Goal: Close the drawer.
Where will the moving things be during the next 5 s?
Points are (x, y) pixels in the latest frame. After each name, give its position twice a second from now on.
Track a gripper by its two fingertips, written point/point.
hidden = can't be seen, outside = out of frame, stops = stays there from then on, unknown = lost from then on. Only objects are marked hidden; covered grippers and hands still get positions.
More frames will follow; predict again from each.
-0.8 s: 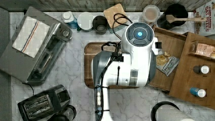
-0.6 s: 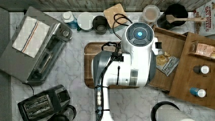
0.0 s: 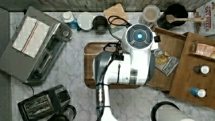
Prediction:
wooden drawer: (162, 59) (162, 59) (162, 59) (162, 59) (162, 59) (163, 60) (170, 62) (178, 64) (186, 67) (193, 69) (193, 69)
bag of potato chips: (163, 60) (163, 60) (163, 60) (163, 60) (163, 60) (164, 61) (171, 63) (177, 65) hidden hidden hidden
gripper: (131, 52)/(128, 50) (130, 47)/(127, 46) (129, 49)/(127, 48) (130, 45)/(128, 44) (132, 42)/(129, 41) (134, 47)/(131, 46) (140, 49)/(137, 48) (154, 52)/(151, 52) (168, 57)/(165, 56) stops

